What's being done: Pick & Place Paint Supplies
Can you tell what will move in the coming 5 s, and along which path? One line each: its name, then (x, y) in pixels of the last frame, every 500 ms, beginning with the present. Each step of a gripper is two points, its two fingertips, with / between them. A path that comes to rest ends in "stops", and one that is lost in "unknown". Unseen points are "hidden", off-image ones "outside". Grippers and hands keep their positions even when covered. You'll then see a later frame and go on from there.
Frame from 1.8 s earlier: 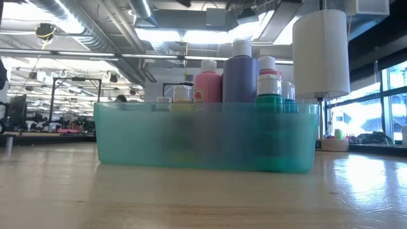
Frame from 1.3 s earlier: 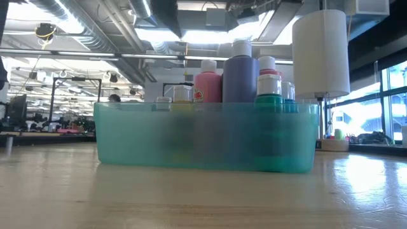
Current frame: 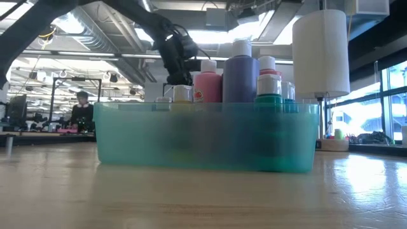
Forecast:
red paint bottle with black stripes: hidden hidden hidden hidden hidden hidden hidden hidden hidden (191, 42) (194, 22)
robot's left gripper: (193, 102)/(191, 103) (197, 104)/(196, 104) (197, 112)/(196, 112) (196, 116)/(195, 116) (196, 118)/(195, 118) (197, 121)/(197, 122) (196, 121)/(195, 121) (190, 112)/(189, 112) (195, 58)/(195, 57) (192, 33)/(193, 31) (193, 14)/(197, 8)

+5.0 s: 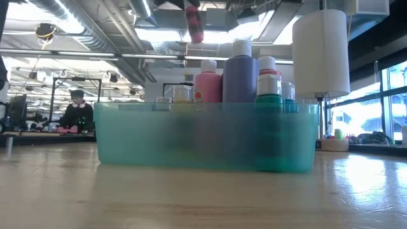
red paint bottle with black stripes: (194, 22) (186, 7) (163, 31) (162, 61) (160, 69) (155, 72) (152, 85) (149, 100) (146, 112) (142, 120) (139, 120)
robot's left gripper: (193, 14)/(197, 8) outside (157, 21)/(169, 16) (163, 50)/(175, 49) (153, 60)/(165, 59) (153, 59)/(166, 59) (147, 58)/(161, 56) (148, 79)/(163, 79) (147, 89)/(165, 90) (143, 90)/(164, 91) (132, 87)/(152, 89)

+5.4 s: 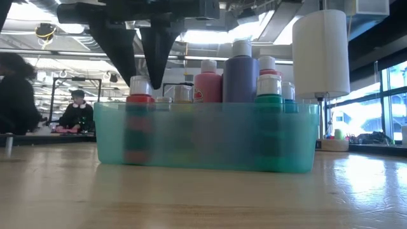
robot's left gripper: (132, 86)/(153, 88) (128, 65)/(150, 66) (145, 39)/(167, 37) outside outside (183, 20)/(187, 23) (175, 45)/(180, 43) (191, 54)/(193, 53) (199, 50)/(204, 48) (213, 32)/(219, 27) (203, 30)/(210, 28)

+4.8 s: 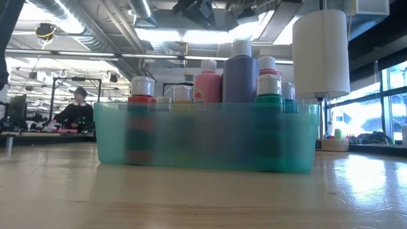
robot's left gripper: (207, 27)/(213, 26) (201, 32)/(210, 29) (195, 33)/(204, 29) (200, 35)/(206, 30) (201, 37)/(211, 29) (217, 66)/(232, 54) (208, 82)/(226, 75) (209, 84)/(227, 80) (214, 93)/(233, 88) (215, 103)/(235, 98) (214, 106)/(233, 101)

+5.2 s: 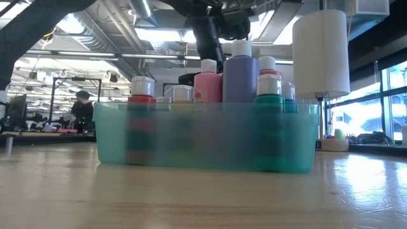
blue paint bottle with black stripes: hidden hidden hidden hidden hidden hidden hidden hidden (193, 71) (168, 47) (154, 33)
robot's left gripper: (214, 106)/(233, 101) (213, 106)/(233, 102) (213, 109)/(233, 105) (213, 114)/(233, 110) (213, 117)/(233, 113) (216, 120)/(231, 117) (218, 120)/(229, 117) (221, 118)/(230, 116) (200, 77)/(209, 74) (161, 29)/(171, 26) (144, 13)/(155, 9)

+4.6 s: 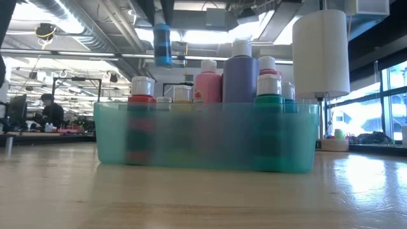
blue paint bottle with black stripes: (162, 41) (152, 31) (158, 55) (154, 78) (159, 105) (160, 119) (159, 120) (156, 120) (156, 125) (155, 128) (155, 128)
robot's left gripper: (156, 29)/(166, 27) (141, 10)/(152, 5) (161, 42)/(170, 40) (152, 63)/(163, 62) (157, 90)/(167, 90) (158, 103)/(170, 103) (157, 104)/(170, 103) (153, 103)/(166, 103) (140, 91)/(156, 92) (175, 44)/(190, 39) (184, 33)/(196, 31)

